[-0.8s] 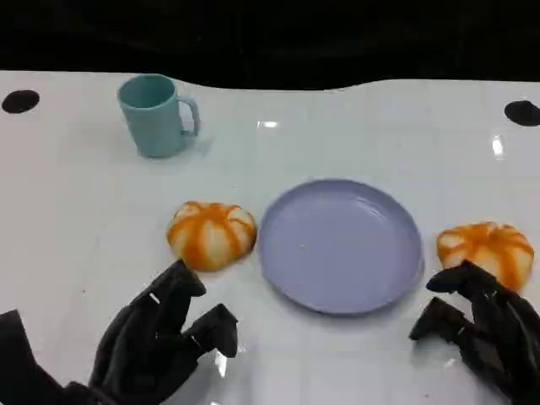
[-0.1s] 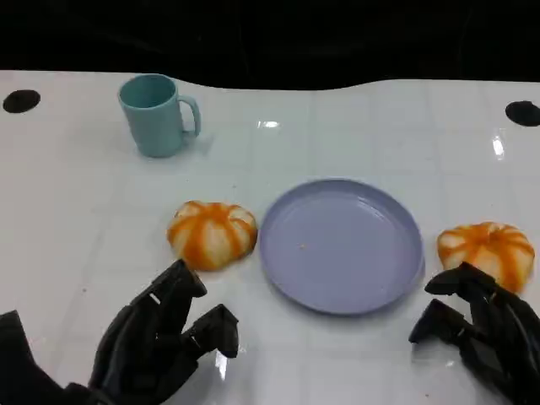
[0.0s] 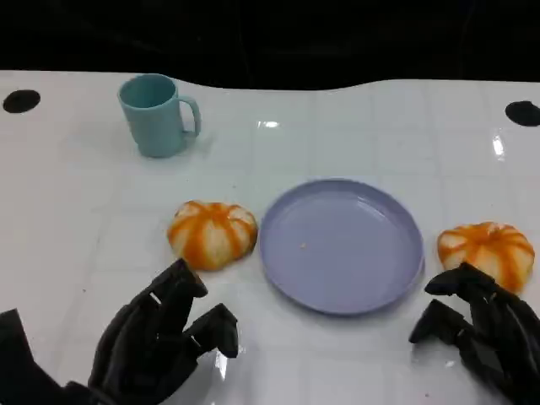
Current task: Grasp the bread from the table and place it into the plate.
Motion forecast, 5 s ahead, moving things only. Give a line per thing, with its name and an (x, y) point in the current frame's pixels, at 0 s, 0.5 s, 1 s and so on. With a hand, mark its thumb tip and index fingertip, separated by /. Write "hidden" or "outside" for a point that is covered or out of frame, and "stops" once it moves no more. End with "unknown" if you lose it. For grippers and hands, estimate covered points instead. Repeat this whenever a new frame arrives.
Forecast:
orange-striped bread bun: (212, 235) (212, 235) (212, 235) (212, 235) (212, 235) (212, 235) (209, 233) (207, 231) (215, 201) (263, 174) (320, 178)
left robot hand: (231, 354)/(204, 292) (241, 320)/(241, 259) (237, 295)/(251, 208) (233, 281)/(246, 203) (230, 266)/(240, 199) (226, 251)/(234, 194) (222, 253)/(228, 200) (218, 255)/(222, 206) (223, 231)/(226, 182) (266, 210)/(271, 155) (317, 214)/(328, 157)

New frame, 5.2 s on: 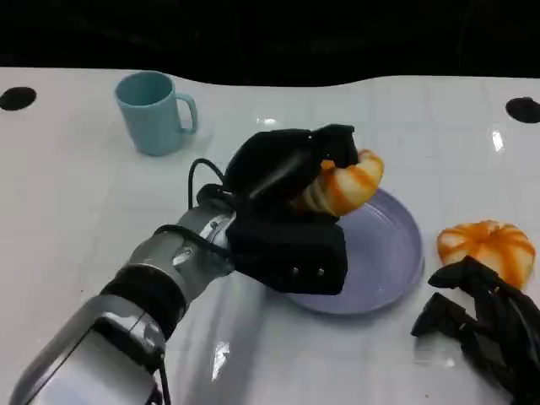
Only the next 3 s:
orange-striped bread bun: (339, 185) (344, 209) (349, 234) (355, 263) (356, 269) stops
left robot hand: (335, 219)/(348, 163) (338, 237)/(358, 191) (340, 251)/(368, 211) (341, 247)/(378, 197) (363, 236)/(394, 175) (308, 224)/(296, 163) (244, 308)/(213, 249)

